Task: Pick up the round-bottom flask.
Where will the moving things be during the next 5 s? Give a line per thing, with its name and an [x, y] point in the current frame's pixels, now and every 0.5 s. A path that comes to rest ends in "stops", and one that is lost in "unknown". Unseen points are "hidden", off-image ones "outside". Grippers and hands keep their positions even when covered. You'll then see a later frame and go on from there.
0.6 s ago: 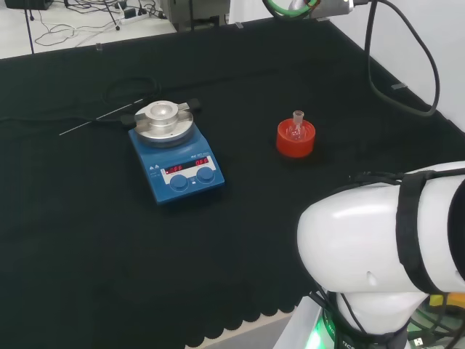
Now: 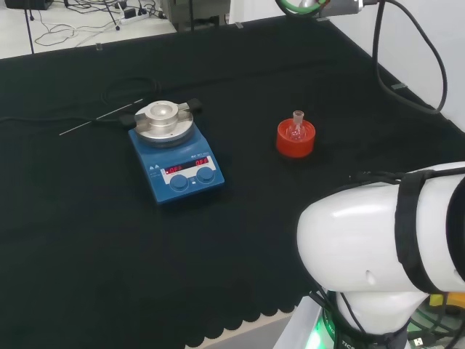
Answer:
robot's hand: outside outside outside [299, 21] [300, 61] [309, 72] [305, 89] [301, 101] [298, 111] [299, 113] [301, 116]

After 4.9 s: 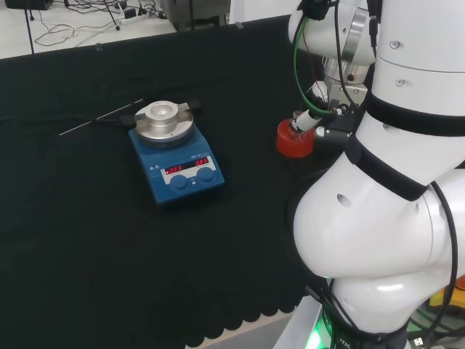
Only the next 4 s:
round-bottom glass flask: [296, 127] [296, 127] [296, 127] [296, 127] [296, 127] [297, 127] [299, 125] [299, 119] [294, 108]
robot's hand: [301, 116] [298, 120] [297, 117] [301, 116] [299, 117] [298, 118] [300, 114] [301, 108] [298, 101]

